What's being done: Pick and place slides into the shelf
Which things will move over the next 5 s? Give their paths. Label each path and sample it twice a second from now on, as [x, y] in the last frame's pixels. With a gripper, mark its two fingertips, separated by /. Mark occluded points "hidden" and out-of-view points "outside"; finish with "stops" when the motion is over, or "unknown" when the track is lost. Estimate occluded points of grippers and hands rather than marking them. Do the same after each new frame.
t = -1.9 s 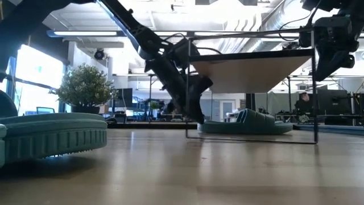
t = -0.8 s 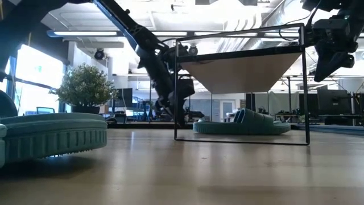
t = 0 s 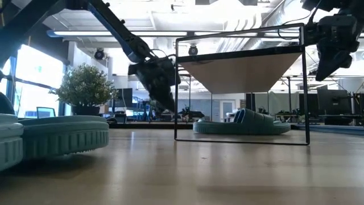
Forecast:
robot's left gripper: [177, 111]/[177, 111] [176, 114]/[176, 114] [182, 119]/[182, 119] [175, 85]/[175, 85] [145, 42]/[145, 42] outside outside outside outside outside outside
robot's right gripper: [317, 82]/[317, 82] [307, 79]/[307, 79] [305, 80]/[305, 80] [304, 80]/[304, 80] [301, 75]/[301, 75] [294, 60]/[294, 60] [293, 52]/[293, 52] [296, 50]/[296, 50] [293, 52]/[293, 52] [289, 56]/[289, 56] [285, 61]/[285, 61]

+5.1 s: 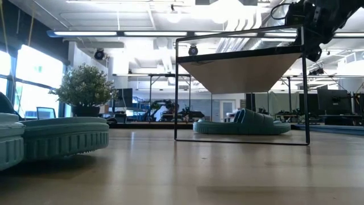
green slide sandal: [10, 141] [10, 141] [13, 140] hidden hidden hidden hidden [28, 165] [57, 165] [93, 166] [122, 167]

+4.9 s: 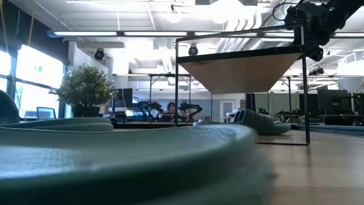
green slide sandal: [122, 166] [122, 168] [105, 61] hidden hidden hidden hidden hidden hidden hidden hidden
robot's right gripper: [282, 64]/[282, 64] [282, 64]/[282, 64] [282, 61]/[282, 61] [278, 40]/[278, 40] outside outside outside outside outside outside outside

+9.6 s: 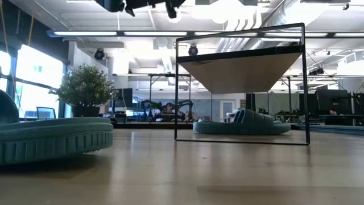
green slide sandal: hidden hidden hidden hidden hidden hidden hidden hidden [174, 15] [162, 52] [159, 90]
robot's left gripper: outside outside outside outside outside outside outside outside [143, 13]/[144, 10] [136, 40]/[137, 38] [133, 71]/[134, 69]
robot's right gripper: outside outside outside outside outside outside outside outside/[242, 4] outside/[253, 5] outside/[254, 5] outside/[255, 7]

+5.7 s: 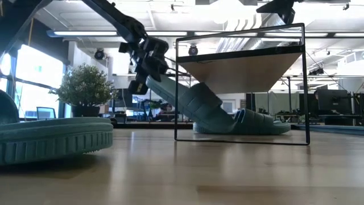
green slide sandal: [193, 104] [210, 110] [227, 116] [229, 119] [228, 122] stops
robot's left gripper: [158, 85]/[160, 82] [178, 89]/[180, 86] [182, 103]/[184, 100] [178, 113]/[184, 103] [176, 118]/[180, 110] [168, 121]/[170, 118] [173, 112]/[170, 113] [171, 110]/[166, 111] [176, 109]/[168, 110] [184, 110]/[178, 112] [190, 109]/[184, 111]
robot's right gripper: [257, 1]/[257, 11] [258, 2]/[258, 13] [259, 4]/[259, 14] [259, 4]/[259, 15] [259, 5]/[259, 15] [260, 7]/[260, 17] [263, 12]/[263, 21] [312, 45]/[315, 50] [312, 87]/[312, 87] [315, 100]/[315, 100] [314, 100]/[314, 100]

